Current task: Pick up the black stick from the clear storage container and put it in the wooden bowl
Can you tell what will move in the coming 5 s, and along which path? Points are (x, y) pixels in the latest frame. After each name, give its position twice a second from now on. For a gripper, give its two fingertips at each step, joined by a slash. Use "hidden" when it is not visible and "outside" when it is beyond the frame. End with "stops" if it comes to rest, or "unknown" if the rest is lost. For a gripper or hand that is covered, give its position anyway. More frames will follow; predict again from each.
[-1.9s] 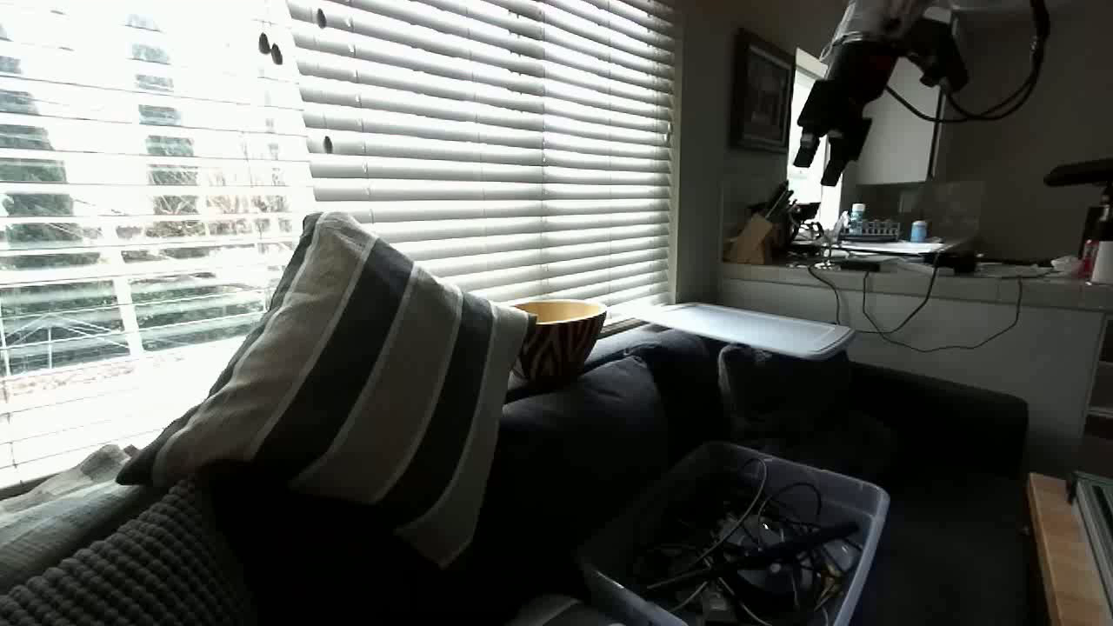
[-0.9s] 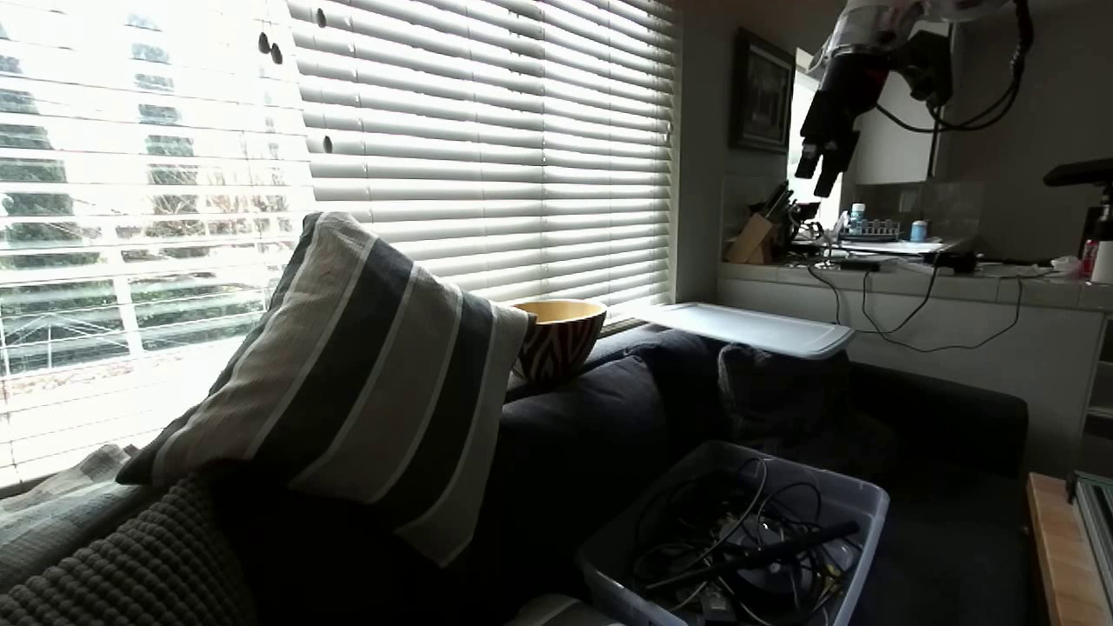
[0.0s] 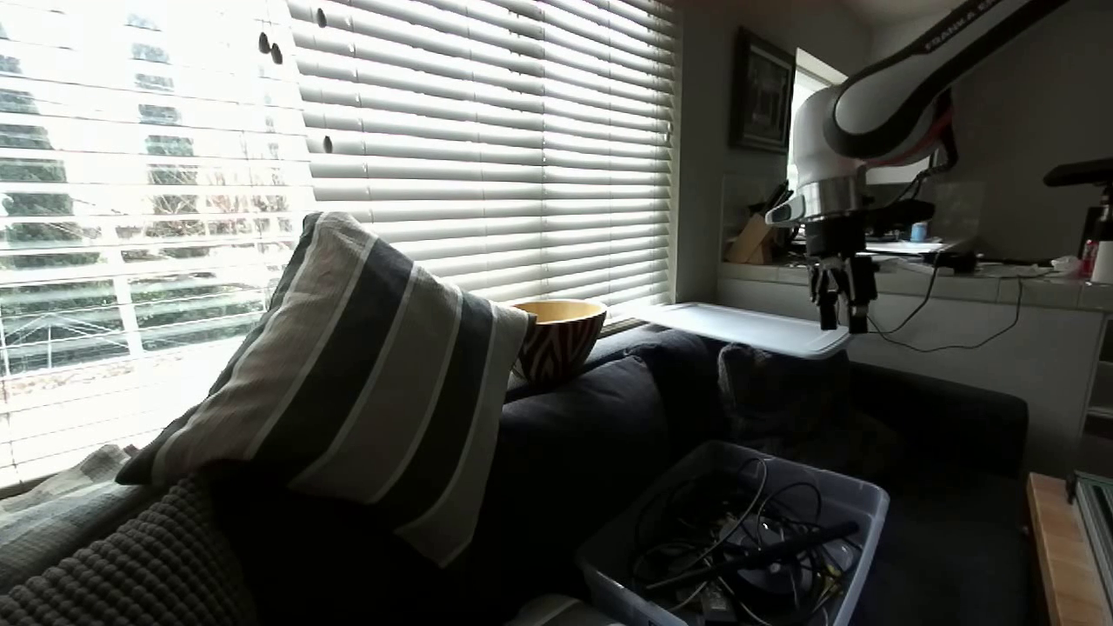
gripper: (830, 329)/(857, 333) (817, 367)/(859, 382) (814, 363)/(855, 378) (813, 363)/(854, 378) (784, 405)/(831, 422) (750, 434)/(795, 454) (745, 492)/(787, 514) (740, 507)/(781, 530) (735, 509)/(777, 532) (698, 532)/(739, 561) (682, 557)/(725, 588)

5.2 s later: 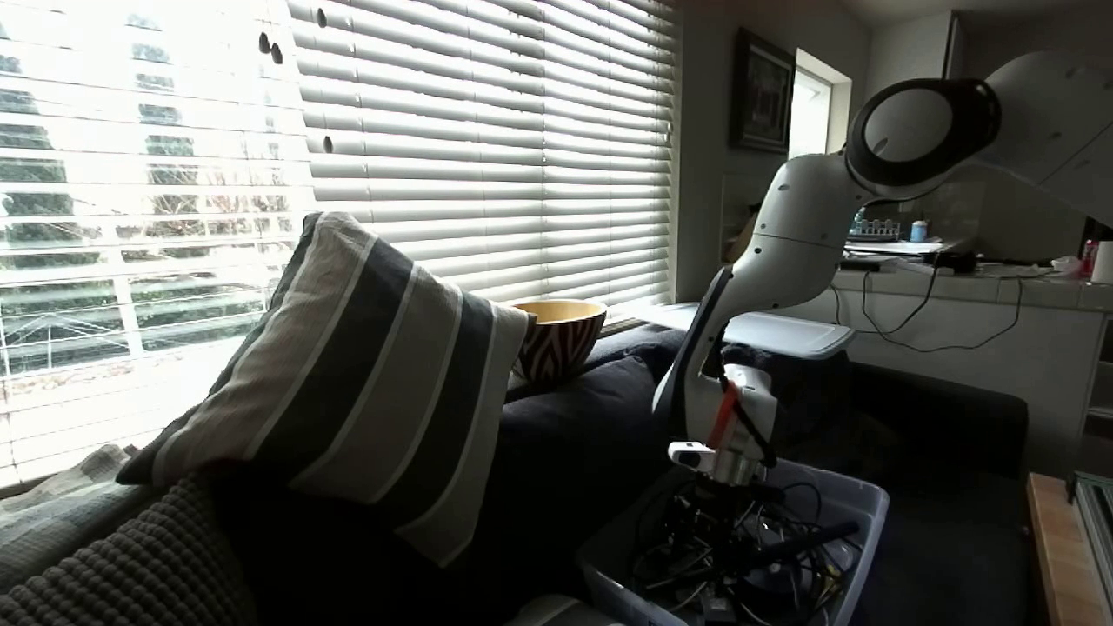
black stick: (758, 556) (758, 557) (755, 558) (761, 539) (773, 521) (781, 504) (782, 506) (779, 528) (771, 556) (772, 571) (774, 578)
gripper: (676, 562)/(719, 593) (679, 583)/(701, 600) (683, 588)/(695, 596) (691, 552)/(701, 561) (713, 504)/(724, 512) (729, 474)/(740, 481) (732, 473)/(743, 479) (719, 518)/(730, 525) (708, 568)/(719, 575) (712, 594)/(724, 601) (715, 586)/(747, 606)

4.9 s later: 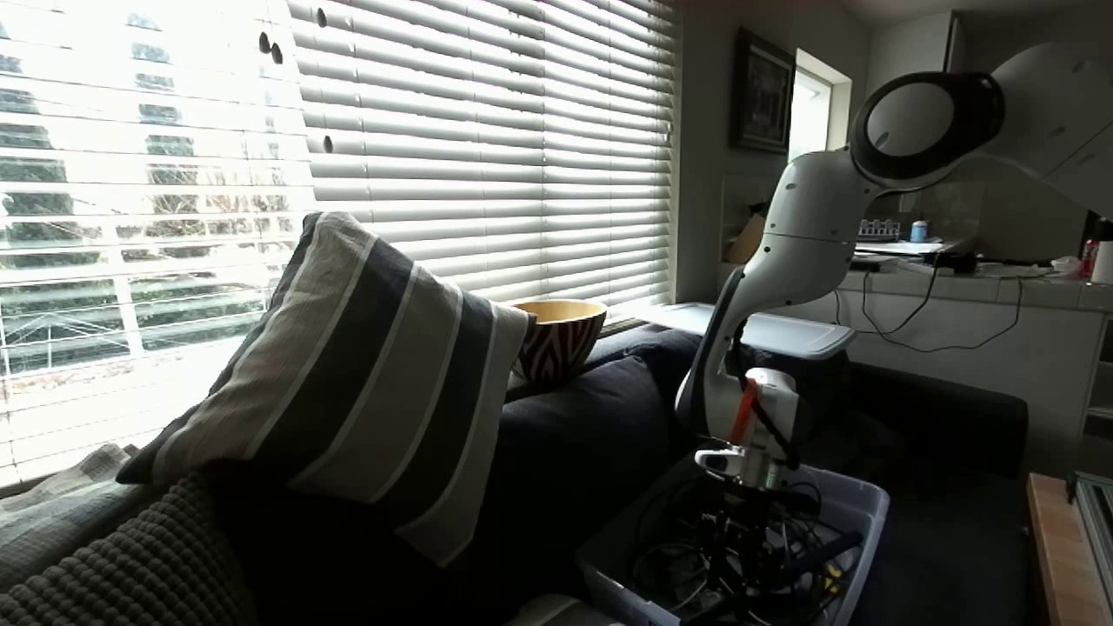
black stick: (774, 577) (774, 579) (774, 579) (774, 581) (773, 574) (766, 540) (770, 500) (767, 452) (748, 393) (726, 350) (701, 325)
gripper: (714, 589)/(743, 607) (726, 571)/(775, 600) (739, 583)/(774, 603) (751, 593)/(763, 600) (752, 589)/(764, 596) (748, 547)/(760, 554) (754, 510)/(765, 517) (763, 461)/(775, 465) (735, 376)/(747, 378) (730, 371)/(742, 373) (709, 350)/(721, 352)

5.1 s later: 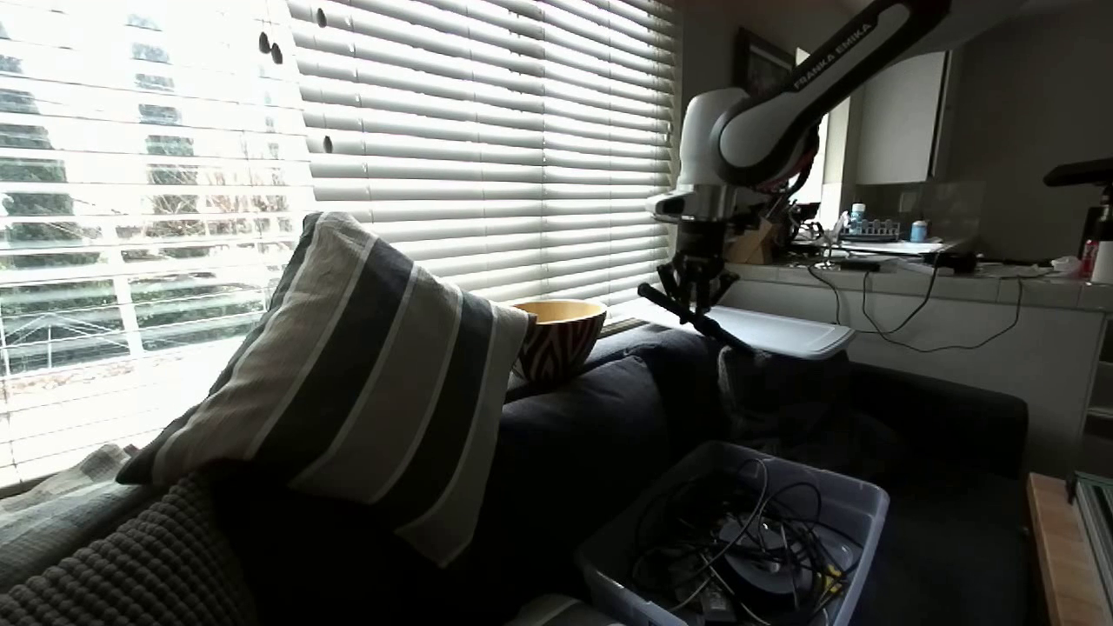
black stick: (694, 318) (630, 261) (601, 250) (586, 262) (575, 276) (564, 293) (562, 298) (565, 303) (568, 308) (563, 314) (556, 318)
gripper: (686, 325)/(698, 327) (623, 267)/(635, 270) (591, 258)/(603, 261) (576, 273)/(588, 276) (568, 280)/(579, 283) (564, 293)/(575, 296) (563, 297)/(573, 301) (568, 300)/(578, 303) (568, 305)/(578, 308) (560, 300)/(587, 310) (553, 258)/(594, 277)

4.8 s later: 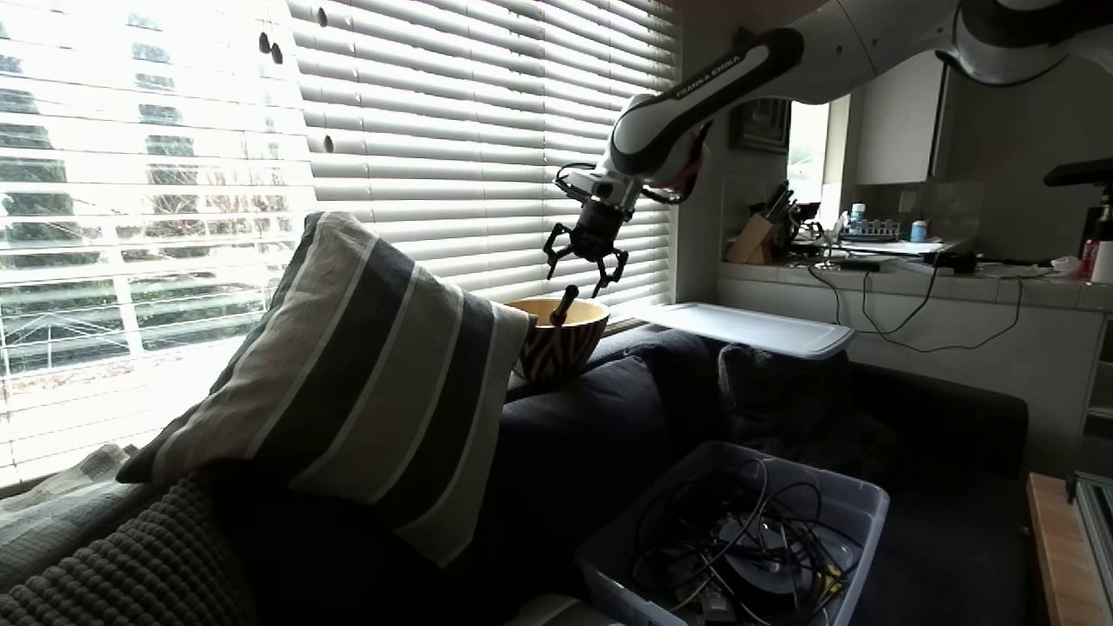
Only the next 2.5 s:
gripper: (552, 280)/(592, 297) (575, 218)/(615, 237) (651, 180)/(688, 195) (739, 177)/(773, 189) (778, 160)/(805, 174) (778, 161)/(805, 176)

